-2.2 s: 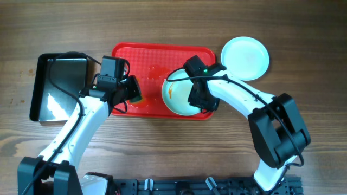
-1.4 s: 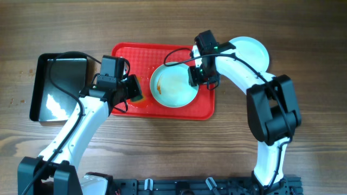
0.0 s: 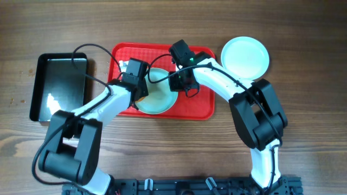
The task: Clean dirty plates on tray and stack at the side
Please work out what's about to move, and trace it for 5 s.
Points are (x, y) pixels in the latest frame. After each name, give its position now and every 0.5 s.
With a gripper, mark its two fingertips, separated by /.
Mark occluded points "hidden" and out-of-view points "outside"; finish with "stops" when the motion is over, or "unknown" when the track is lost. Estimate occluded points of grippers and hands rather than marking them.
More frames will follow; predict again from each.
pale green plate: (155, 91) (155, 90) (155, 90) (155, 89) (165, 81) (189, 61) (221, 47) (262, 47) (256, 52) (249, 57) (247, 58)
green and orange sponge: (140, 93) (150, 89) (146, 91) (143, 93) (141, 94) (140, 95) (140, 95) (140, 95) (112, 90) (83, 85) (68, 85)
robot's left gripper: (131, 89)/(131, 89) (148, 85)/(148, 85) (133, 81)/(133, 81) (150, 89)/(150, 89) (121, 80)/(121, 80) (135, 89)/(136, 89) (136, 90)/(136, 89) (136, 90)/(136, 90) (137, 84)/(137, 84) (76, 71)/(76, 71) (57, 91)/(62, 85)
robot's right gripper: (177, 87)/(177, 87) (177, 87)/(178, 87) (178, 86)/(178, 86) (178, 86)/(178, 86) (181, 88)/(181, 88) (207, 48)/(207, 48) (206, 45)/(206, 45) (285, 56)/(285, 56) (219, 56)/(240, 64) (189, 69)/(213, 73) (177, 82)/(200, 82)

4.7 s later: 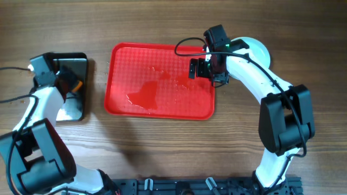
green and orange sponge: (72, 83) (65, 86) (64, 88) (64, 90) (65, 90) (63, 88) hidden hidden hidden hidden hidden
robot's left gripper: (64, 81)/(64, 81) (50, 79)/(53, 75) (64, 89)/(64, 89) (60, 89)/(60, 89) (54, 85)/(54, 85) (51, 83)/(55, 79) (78, 90)/(96, 72) stops
robot's right gripper: (190, 76)/(213, 79) (171, 85)/(194, 84) (170, 85)/(193, 84) (170, 85)/(194, 84) (170, 85)/(193, 84) (172, 86)/(195, 85) (208, 92)/(239, 91) (220, 107)/(252, 105) (228, 91)/(257, 94) (246, 99)/(269, 103) (260, 94)/(287, 98)

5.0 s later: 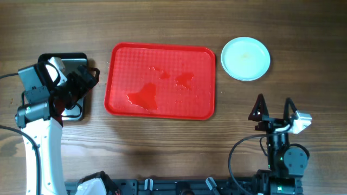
robot's left gripper: (78, 90)/(96, 72) (78, 90)/(96, 72) (78, 90)/(96, 72) (67, 103)/(88, 84) (92, 116)/(114, 104) (98, 108)/(123, 106) (91, 105)/(118, 102) (89, 103)/(119, 104) stops

